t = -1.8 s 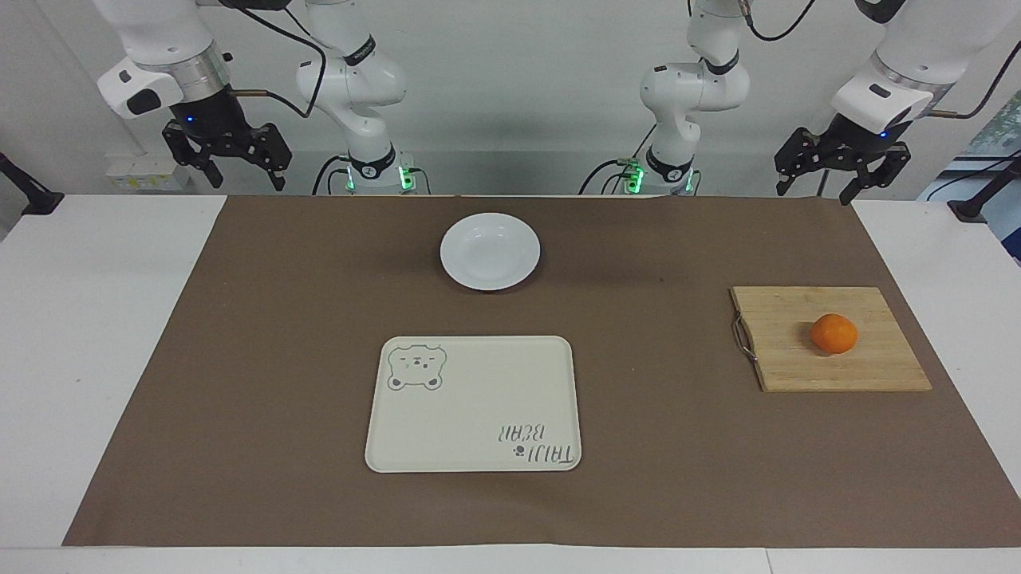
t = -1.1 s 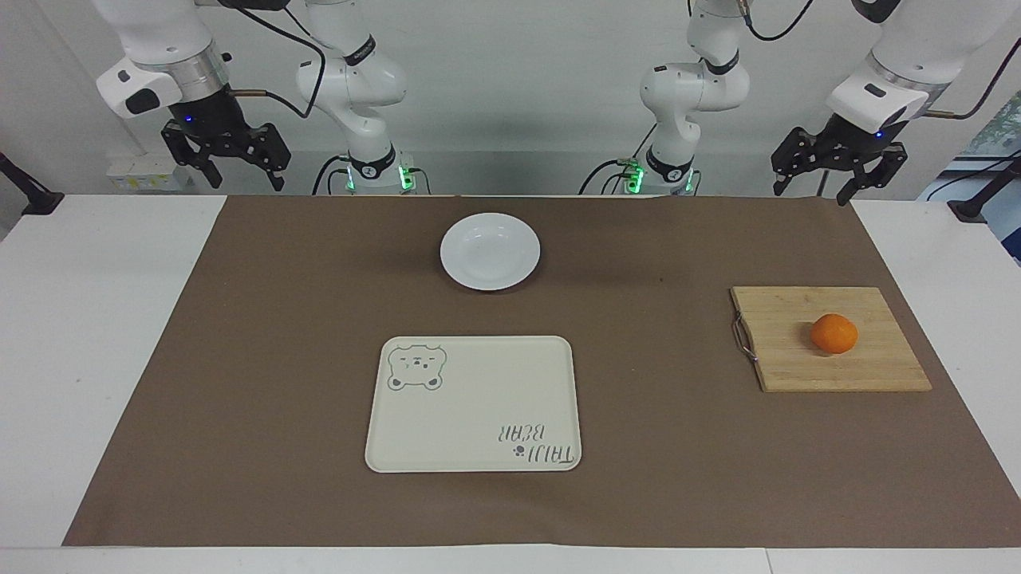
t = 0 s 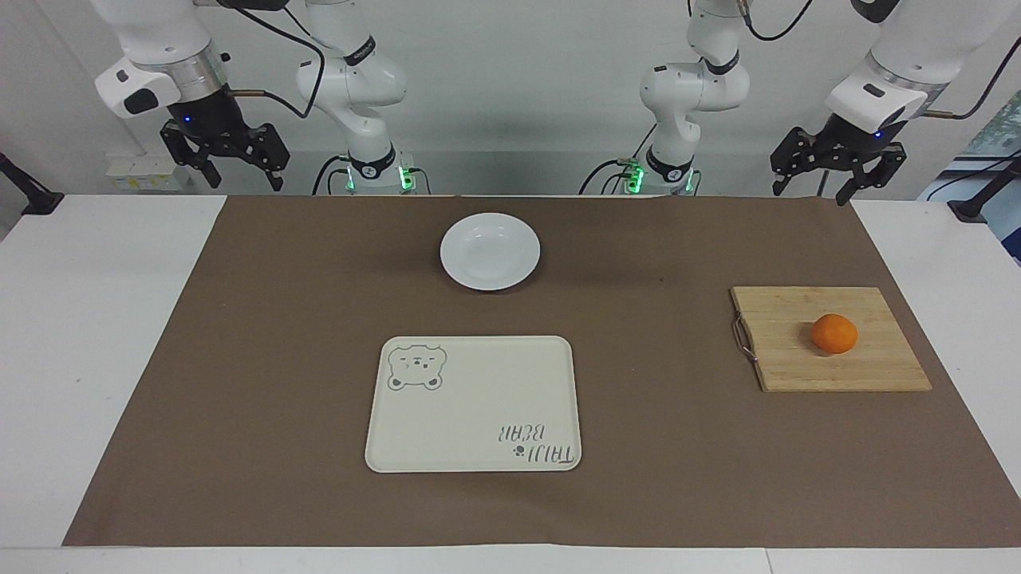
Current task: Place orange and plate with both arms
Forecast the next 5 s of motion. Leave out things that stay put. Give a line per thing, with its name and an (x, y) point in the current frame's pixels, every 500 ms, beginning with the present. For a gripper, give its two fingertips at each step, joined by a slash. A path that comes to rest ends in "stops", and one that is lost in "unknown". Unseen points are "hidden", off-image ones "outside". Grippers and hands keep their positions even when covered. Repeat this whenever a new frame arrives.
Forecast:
robot's left gripper: (780, 191)/(839, 200) (781, 192)/(840, 200) (781, 193)/(840, 201) (781, 208)/(839, 215) (798, 247)/(852, 251) (829, 291)/(879, 289) (845, 324)/(887, 318) (838, 338)/(874, 325) (839, 341)/(870, 326) (833, 341)/(862, 325) (825, 332)/(850, 319)

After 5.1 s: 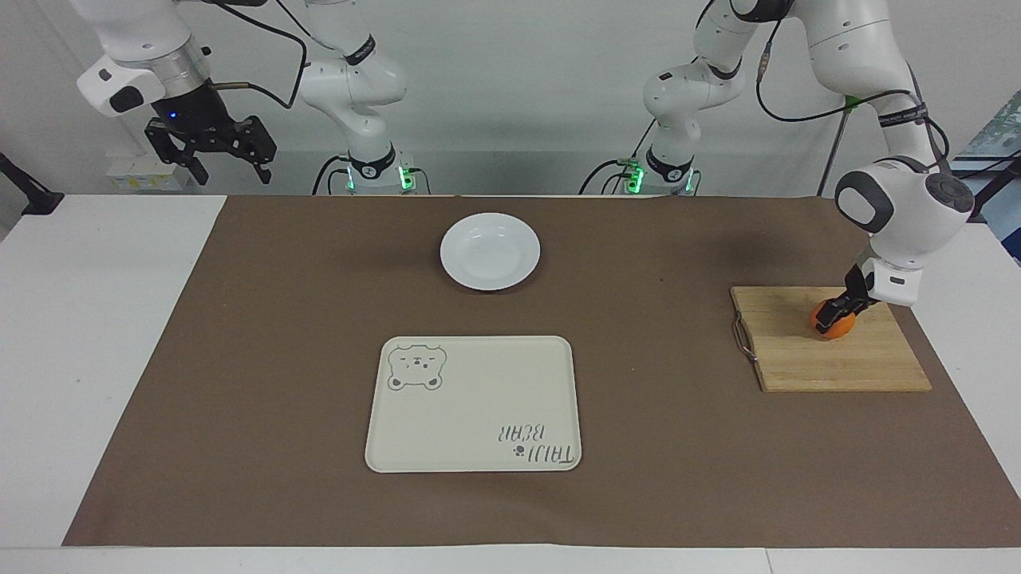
orange: (833, 319) (802, 318) (709, 316) (603, 291) (533, 255) (501, 246) (493, 249) stops
robot's left gripper: (824, 330)/(849, 317) (801, 323)/(831, 314) (695, 326)/(732, 328) (582, 294)/(617, 301) (508, 249)/(540, 258) (479, 245)/(508, 256) (469, 245)/(506, 256) (489, 237)/(529, 246) (569, 265)/(612, 274) (671, 282)/(719, 292) (748, 256)/(802, 265)
robot's right gripper: (206, 180)/(265, 179) (209, 181)/(268, 180) (210, 181)/(269, 180) (213, 182)/(272, 181) (213, 182)/(272, 181) (213, 182)/(272, 181) (213, 182)/(272, 181) (219, 185)/(277, 182) (273, 208)/(323, 200) (342, 230)/(382, 213) (392, 247)/(425, 229)

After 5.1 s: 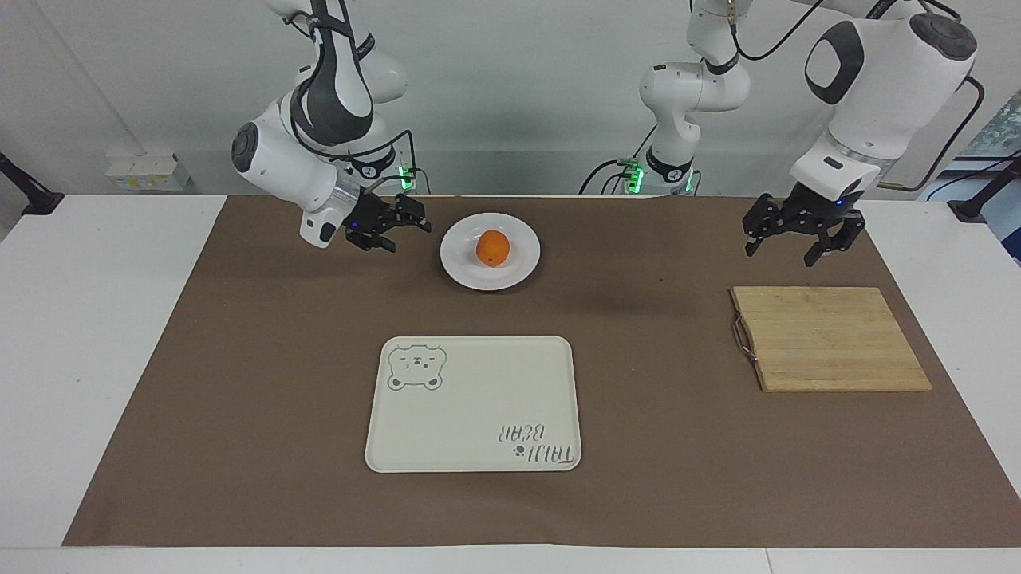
orange: (493, 247) (493, 247) (493, 247) (493, 247) (493, 247) (496, 246) (499, 239) (504, 242) (510, 241) (507, 259) (492, 308)
white plate: (490, 250) (490, 250) (490, 250) (490, 250) (490, 250) (493, 250) (496, 249) (499, 247) (504, 247) (499, 265) (471, 304)
robot's left gripper: (752, 252)/(807, 262) (760, 217)/(818, 229) (770, 208)/(830, 218) (767, 204)/(825, 214) (779, 203)/(837, 212) stops
robot's right gripper: (396, 248)/(429, 229) (414, 255)/(441, 235) (428, 258)/(451, 238) (445, 257)/(468, 239) (447, 258)/(470, 240) (458, 254)/(467, 247) (462, 251)/(463, 250) (464, 250)/(465, 249) (470, 248)/(471, 247) (465, 258)/(466, 257) (428, 295)/(430, 295)

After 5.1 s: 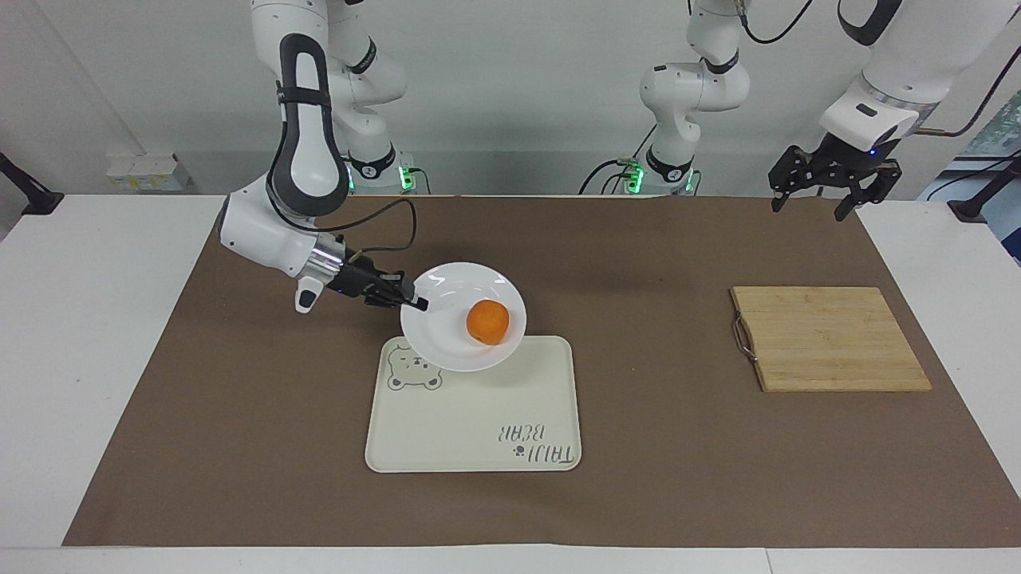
orange: (488, 322) (494, 379) (507, 402) stops
white plate: (463, 316) (466, 371) (478, 398) (485, 404) (486, 398) stops
robot's right gripper: (425, 307)/(426, 306) (427, 360)/(428, 360) (442, 386)/(443, 386) (446, 390)/(447, 390) (447, 387)/(449, 386) (447, 383)/(450, 383) (418, 389)/(441, 383) (378, 387)/(412, 378) (328, 365)/(374, 359) (281, 307)/(329, 306) (235, 272)/(286, 274)

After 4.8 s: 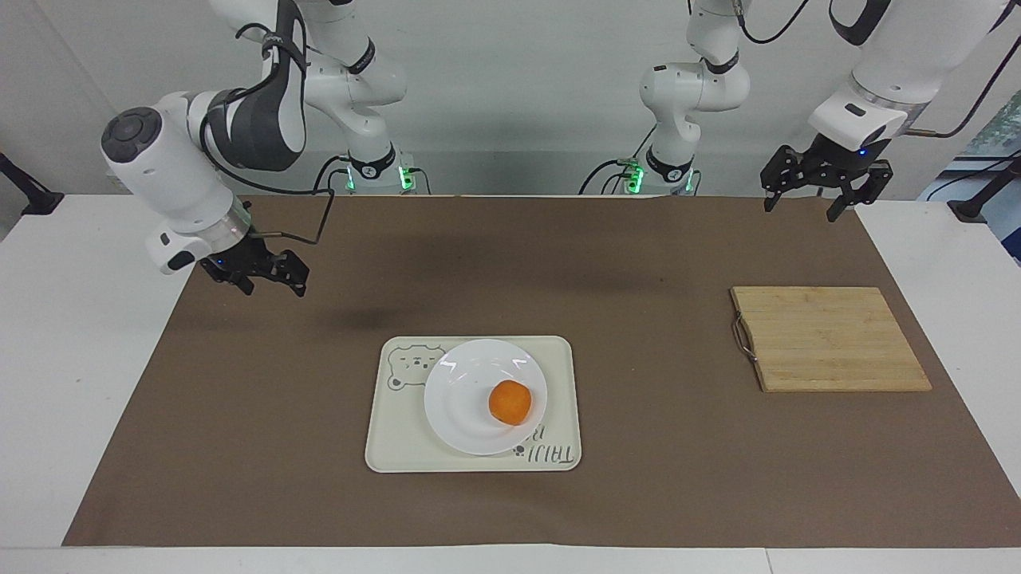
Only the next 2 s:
robot's right gripper: (252, 290)/(300, 292) (216, 233)/(271, 234) (204, 180)/(266, 182) (211, 178)/(272, 179) (215, 176)/(275, 177)

